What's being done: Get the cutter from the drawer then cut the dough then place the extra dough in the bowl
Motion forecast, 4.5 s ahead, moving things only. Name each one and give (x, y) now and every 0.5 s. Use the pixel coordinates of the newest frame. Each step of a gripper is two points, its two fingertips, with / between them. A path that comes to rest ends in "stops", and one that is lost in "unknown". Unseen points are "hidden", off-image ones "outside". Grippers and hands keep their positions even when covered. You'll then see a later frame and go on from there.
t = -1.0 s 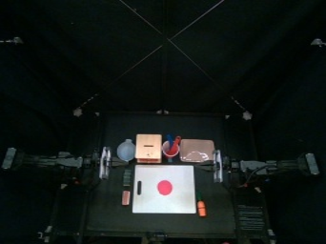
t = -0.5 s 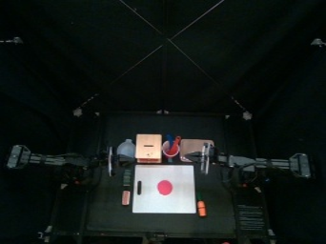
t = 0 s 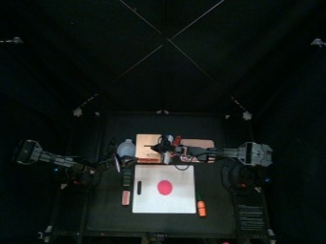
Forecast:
wooden drawer with red front: (149, 155) (149, 155) (149, 155) (149, 155) (149, 155) (149, 155) (148, 156) (147, 159) (146, 161) (146, 164)
left gripper: (138, 159)/(138, 158) (142, 160)/(142, 159) (148, 165)/(146, 163) (149, 164)/(146, 162) (150, 162)/(144, 160) (150, 162)/(146, 160) (149, 164)/(147, 163) (148, 168)/(146, 166) (147, 171)/(146, 170) (148, 174)/(146, 172)
right gripper: (151, 148)/(151, 147) (146, 149)/(146, 148) (146, 149)/(146, 148) (146, 149)/(146, 148) (146, 149)/(146, 148) (146, 149)/(146, 148) (145, 149)/(146, 148) (145, 149)/(145, 147) stops

